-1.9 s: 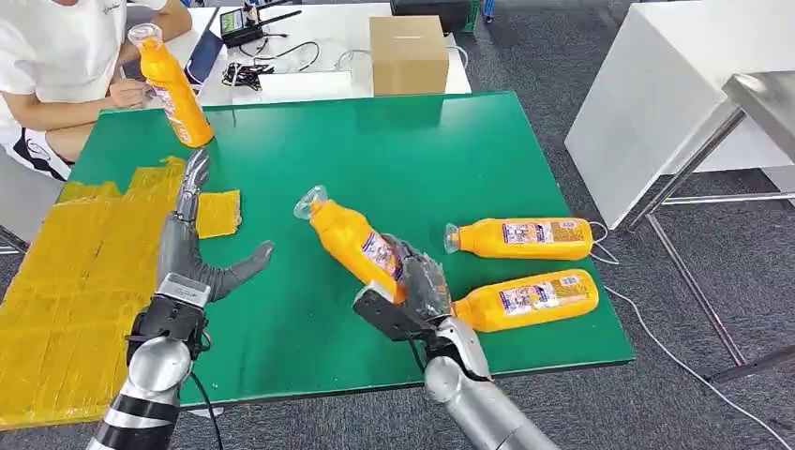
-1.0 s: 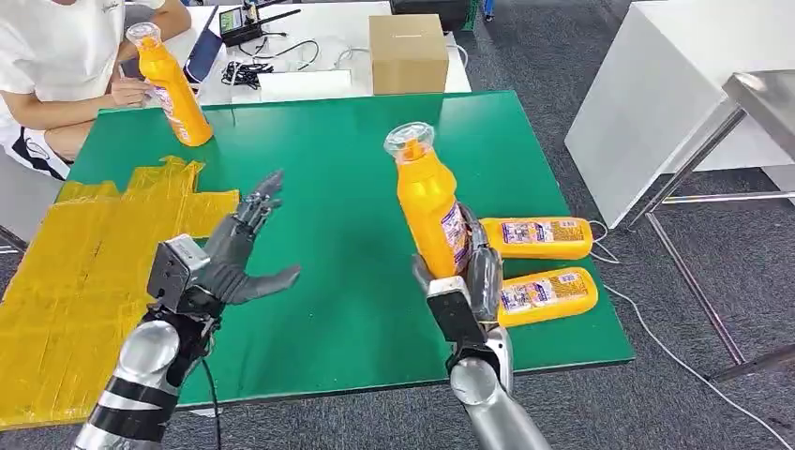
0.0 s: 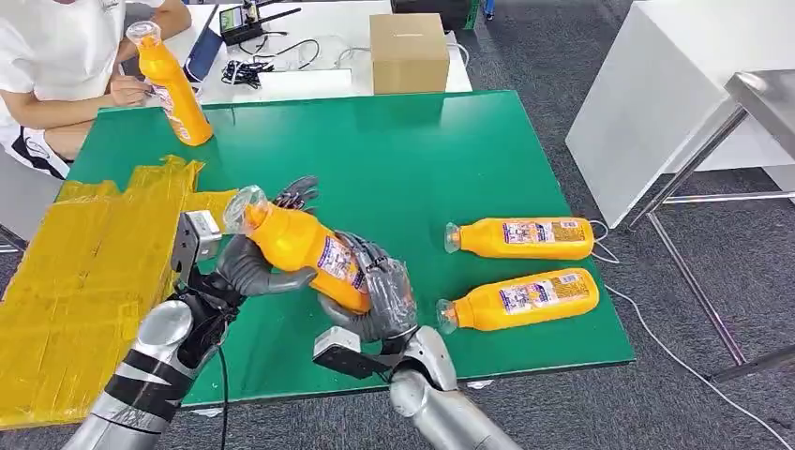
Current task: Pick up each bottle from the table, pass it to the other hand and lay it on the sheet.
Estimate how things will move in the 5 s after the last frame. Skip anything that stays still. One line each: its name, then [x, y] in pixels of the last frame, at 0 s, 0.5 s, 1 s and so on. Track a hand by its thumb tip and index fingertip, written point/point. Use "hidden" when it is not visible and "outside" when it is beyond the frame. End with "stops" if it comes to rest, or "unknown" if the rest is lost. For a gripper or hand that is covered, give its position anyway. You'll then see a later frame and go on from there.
orange bottle with clear cap: [307, 255] [292, 255] [289, 255] [264, 239] [239, 223] [148, 235] [132, 256] [116, 278] [113, 286] [119, 286] [123, 283]
left robot hand: [313, 273]/[314, 180] [303, 272]/[309, 181] [302, 270]/[296, 210] [286, 248]/[269, 199] [269, 225]/[243, 188] [184, 247]/[199, 208] [170, 262]/[184, 218] [157, 277]/[168, 228] [165, 283]/[168, 232] [187, 283]/[178, 231] [216, 284]/[193, 224]
right robot hand: [322, 298]/[339, 235] [308, 302]/[322, 237] [306, 305]/[318, 239] [309, 313]/[344, 225] [311, 321]/[370, 211] [391, 296]/[483, 194] [412, 292]/[506, 196] [434, 288]/[529, 197] [443, 286]/[539, 199] [444, 286]/[540, 200] [447, 287]/[543, 205]
human hand on the left: [140, 81]/[149, 90] [140, 81]/[149, 90] [140, 81]/[149, 90] [140, 81]/[149, 90] [140, 81]/[149, 90] [141, 81]/[149, 90] [143, 82]/[151, 91] [145, 83]/[153, 92] [130, 124]/[127, 137] [104, 193]/[83, 212] [91, 252]/[60, 277]

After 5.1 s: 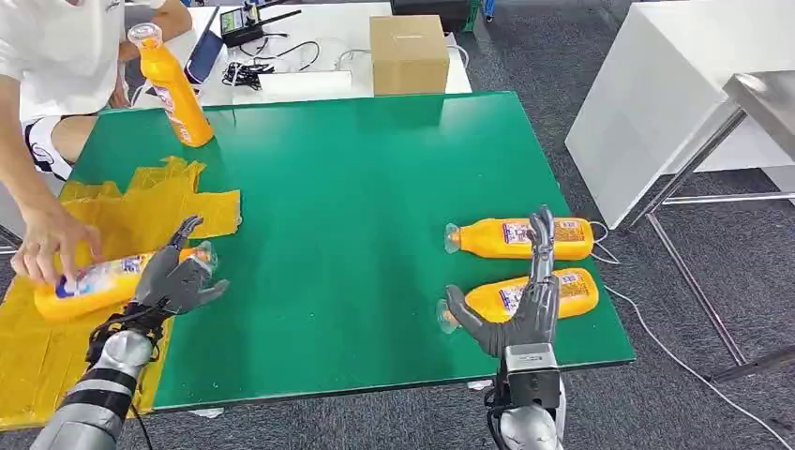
orange bottle with clear cap: [122, 281] [124, 184] [111, 109] [117, 110] stops
orange bottle with clear cap: [524, 300] [524, 300] [524, 300] [524, 300] [522, 304] [512, 300] [500, 295] [491, 282] [492, 239] [445, 235] [374, 244]
left robot hand: [226, 285]/[199, 219] [236, 302]/[205, 218] [236, 313]/[209, 213] [241, 311]/[217, 207] [255, 308]/[235, 201] [262, 306]/[243, 201] [267, 304]/[250, 203] [280, 308]/[265, 208] [324, 333]/[319, 230] [344, 321]/[343, 221] [341, 293]/[345, 202]
right robot hand: [450, 288]/[544, 209] [450, 303]/[514, 214] [547, 311]/[542, 241] [553, 311]/[553, 244] [545, 317]/[537, 258] [534, 317]/[526, 263] [523, 315]/[517, 266] [508, 309]/[511, 265] [477, 288]/[519, 246] [431, 286]/[474, 243] [370, 296]/[406, 236]
human hand on the left: [98, 257]/[72, 282] [114, 154]/[107, 199] [109, 118]/[133, 145] [136, 82]/[149, 94] [144, 77]/[154, 86] [145, 80]/[155, 90] [147, 83]/[157, 93] [147, 85]/[157, 95] [144, 81]/[154, 90] stops

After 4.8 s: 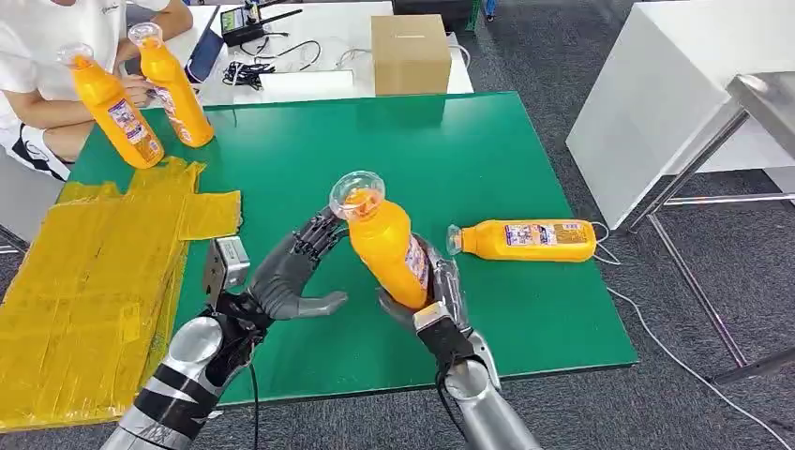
orange bottle with clear cap: [386, 244] [354, 245] [341, 245] [328, 255] [317, 260] [311, 255] [307, 249] [303, 243] [274, 238] [210, 232] [153, 233]
left robot hand: [345, 297]/[344, 209] [335, 286]/[346, 192] [336, 282]/[346, 187] [336, 276]/[338, 182] [334, 276]/[337, 180] [335, 283]/[343, 185] [337, 284]/[349, 195] [339, 275]/[342, 209] [306, 265]/[299, 209] [229, 252]/[231, 201] [164, 248]/[172, 201]
right robot hand: [381, 296]/[417, 237] [353, 296]/[388, 233] [342, 296]/[376, 232] [337, 303]/[361, 241] [330, 308]/[351, 245] [325, 308]/[349, 243] [321, 306]/[346, 236] [318, 302]/[337, 224] [327, 300]/[351, 211] [358, 302]/[408, 198] [387, 302]/[458, 186]

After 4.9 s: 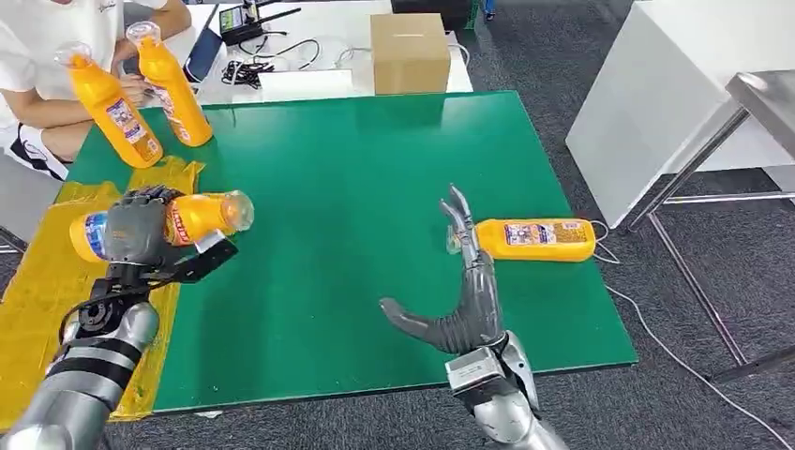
orange bottle with clear cap: [159, 226] [127, 260] [138, 277] [157, 274] [169, 270] [171, 271] [174, 273] [161, 272] [107, 250] [38, 155] [59, 122]
left robot hand: [168, 242]/[176, 194] [147, 273]/[154, 229] [161, 288]/[164, 245] [183, 285]/[184, 239] [203, 282]/[198, 231] [222, 283]/[201, 232] [240, 275]/[223, 225] [276, 259]/[258, 200] [237, 252]/[190, 170] [230, 253]/[170, 170] [252, 257]/[195, 169]
right robot hand: [383, 303]/[453, 188] [405, 294]/[476, 181] [416, 287]/[485, 182] [415, 287]/[480, 185] [413, 286]/[476, 186] [418, 280]/[483, 184] [425, 277]/[491, 183] [451, 273]/[509, 181] [522, 256]/[546, 171] [560, 241]/[576, 172] [549, 255]/[562, 205]
human hand on the left: [142, 80]/[153, 88] [143, 79]/[154, 87] [145, 78]/[155, 87] [149, 80]/[159, 89] [153, 83]/[163, 91] [133, 86]/[144, 96] [76, 121]/[82, 137] [147, 237]/[132, 258] [97, 237]/[82, 272] [37, 145]/[48, 186] [63, 114]/[81, 141]

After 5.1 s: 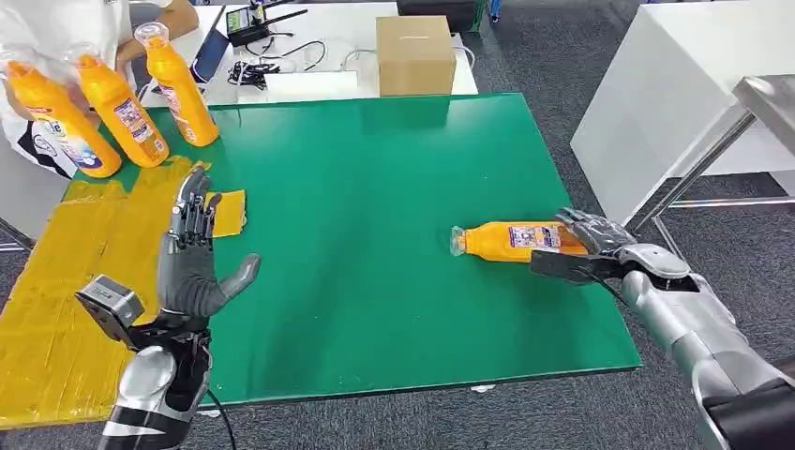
orange bottle with clear cap: [524, 239] [518, 249] [508, 249] [488, 241] [444, 203] [428, 197] [355, 223] [309, 240] [294, 239] [284, 234] [246, 234]
left robot hand: [257, 259]/[201, 169] [276, 259]/[225, 170] [283, 260]/[235, 170] [293, 265]/[251, 174] [311, 275]/[285, 186] [325, 269]/[310, 182] [334, 267]/[317, 181] [330, 272]/[326, 177] [324, 265]/[322, 186] [317, 255]/[315, 198] [280, 250]/[279, 208]
right robot hand: [547, 259]/[559, 213] [532, 270]/[548, 225] [523, 272]/[539, 231] [502, 272]/[521, 233] [442, 261]/[480, 216] [418, 260]/[463, 219] [368, 284]/[400, 229] [335, 298]/[356, 234] [325, 301]/[344, 232] [321, 302]/[337, 227] [334, 301]/[358, 218]
human hand on the left: [65, 109]/[81, 134] [148, 78]/[159, 91] [146, 85]/[158, 96] [145, 89]/[156, 98] [142, 85]/[153, 94] stops

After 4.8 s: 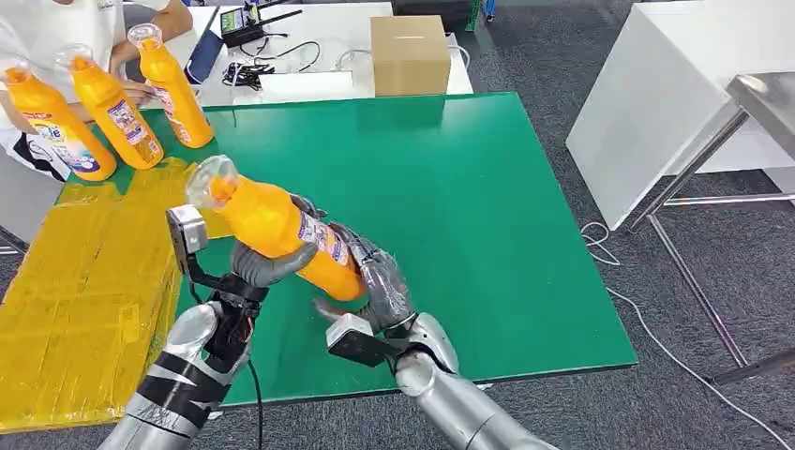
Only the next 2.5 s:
orange bottle with clear cap: [278, 231] [197, 239] [116, 246] [111, 264] [124, 280] [135, 282]
left robot hand: [313, 249]/[311, 205] [231, 253]/[233, 213] [148, 258]/[155, 221] [136, 273]/[142, 236] [143, 289]/[146, 249] [153, 292]/[156, 250]
right robot hand: [318, 303]/[333, 225] [359, 297]/[396, 209] [399, 291]/[458, 192] [405, 293]/[465, 194] [402, 297]/[459, 200] [398, 300]/[454, 205]

